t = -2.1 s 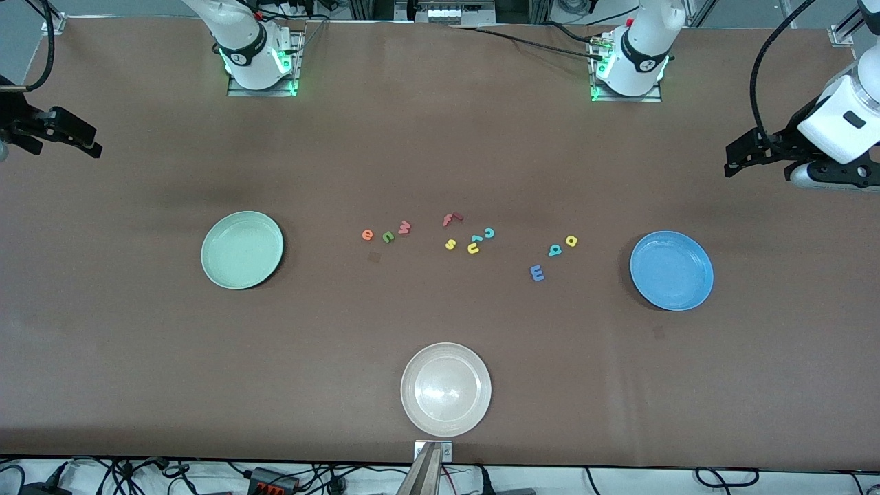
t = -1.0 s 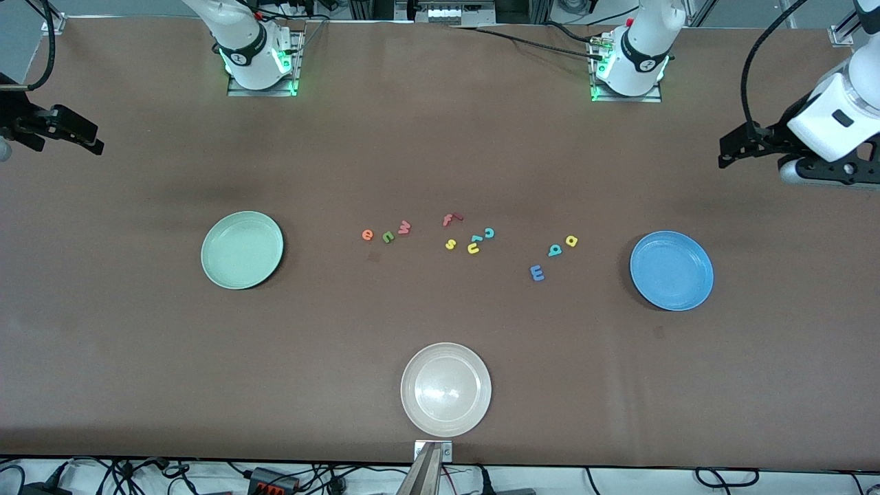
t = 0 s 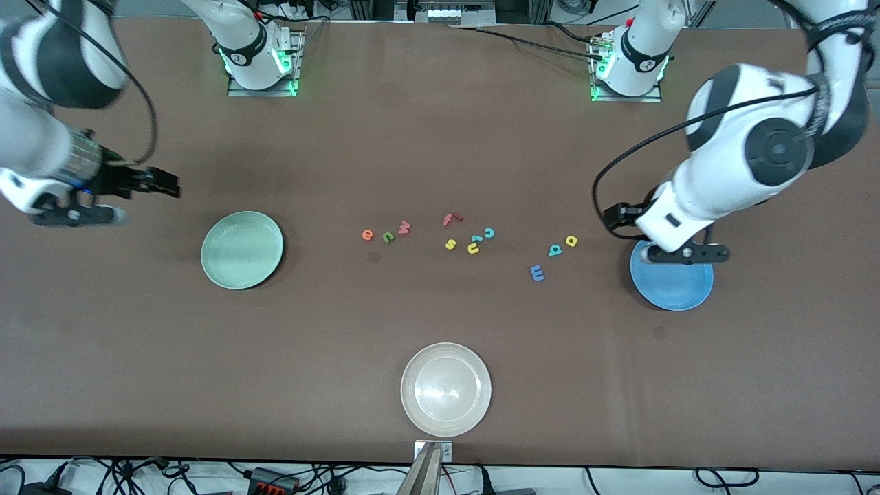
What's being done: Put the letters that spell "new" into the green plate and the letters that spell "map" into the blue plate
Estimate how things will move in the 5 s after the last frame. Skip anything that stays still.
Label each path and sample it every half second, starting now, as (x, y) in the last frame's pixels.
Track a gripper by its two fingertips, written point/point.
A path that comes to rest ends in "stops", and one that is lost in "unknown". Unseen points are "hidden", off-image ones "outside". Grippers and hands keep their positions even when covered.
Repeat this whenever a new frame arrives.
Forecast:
blue letter m: (536, 272) (536, 272) hidden hidden hidden hidden hidden hidden hidden (652, 271) (652, 271)
robot's left gripper: (611, 226)/(657, 225) (545, 265)/(584, 258) (528, 272)/(563, 266) (525, 273)/(549, 269) (530, 273)/(543, 271) (572, 279)/(583, 278) (663, 270)/(674, 272) (651, 265)/(662, 267) (629, 260)/(665, 269) (566, 232)/(596, 256) (554, 230)/(569, 261)
robot's right gripper: (134, 196)/(179, 194) (258, 220)/(297, 209) (315, 231)/(351, 222) (338, 233)/(372, 227) (347, 233)/(376, 229) (351, 235)/(374, 231) (355, 236)/(375, 233) (358, 236)/(372, 234) (340, 248)/(350, 247) (251, 244)/(262, 245) (244, 242)/(262, 243)

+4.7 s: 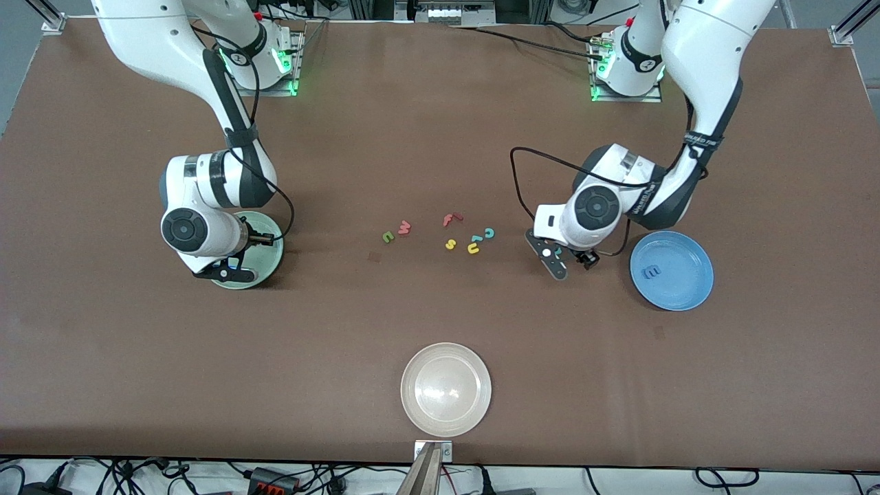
robot's left gripper: (557, 229)/(580, 257) (556, 239)/(566, 266) (557, 251)/(561, 262) (579, 254)/(583, 264) (678, 257)/(687, 266) (670, 242)/(680, 250) (645, 235)/(678, 254) (599, 232)/(638, 236) (571, 227)/(605, 241) (562, 227)/(585, 242) (566, 234)/(579, 243)
robot's right gripper: (248, 239)/(259, 240) (244, 248)/(274, 250) (329, 243)/(365, 234) (377, 238)/(398, 230) (377, 244)/(395, 238) (376, 244)/(395, 237) (377, 242)/(392, 237) (378, 242)/(387, 239) (313, 252)/(324, 250) (222, 244)/(233, 242) (228, 252)/(245, 250)

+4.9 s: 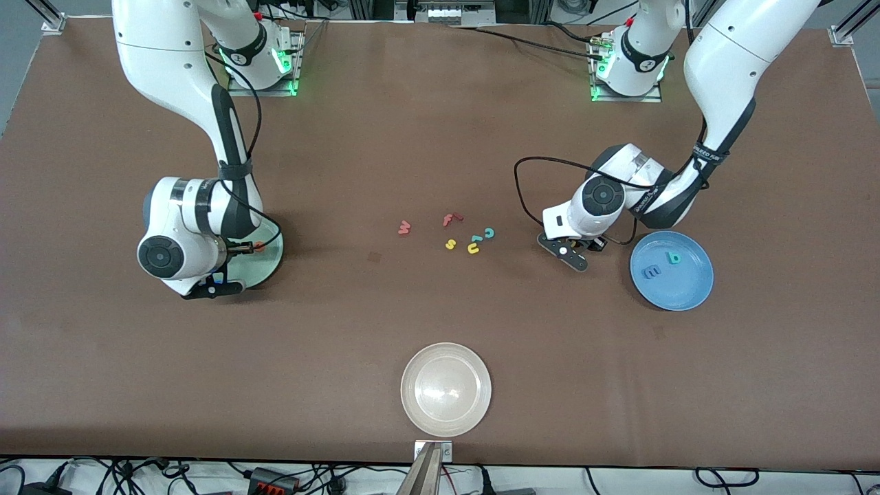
robot's left gripper: (566, 233)/(580, 243) (572, 240)/(580, 245) (660, 255)/(671, 261) (684, 267)/(696, 273) (676, 266)/(711, 284) (709, 250)/(757, 270) (739, 226)/(793, 241) (741, 191)/(799, 195) (734, 182)/(790, 186) (737, 183)/(792, 186) (732, 186)/(786, 190)
robot's right gripper: (227, 250)/(239, 249) (231, 259)/(269, 253) (340, 252)/(377, 242) (384, 226)/(416, 230) (391, 224)/(414, 229) (398, 224)/(411, 227) (381, 238)/(391, 240) (265, 250)/(276, 251) (230, 233)/(240, 234) (219, 231)/(229, 231) (205, 237)/(230, 238)

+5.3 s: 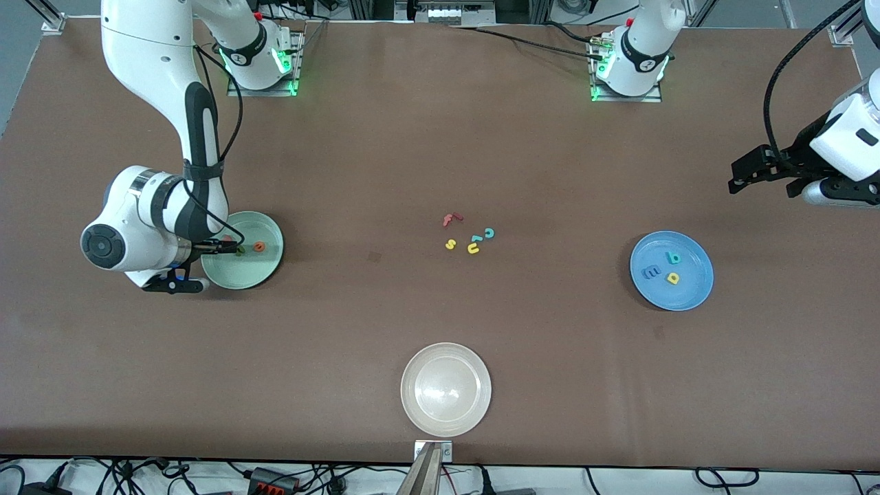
robot's right gripper: (194, 246)/(230, 247) (187, 262)/(224, 264) (183, 266)/(220, 269) (100, 234)/(148, 236) (14, 210)/(67, 216) (10, 191)/(66, 196) (28, 168)/(82, 173) (34, 161)/(88, 165) stops

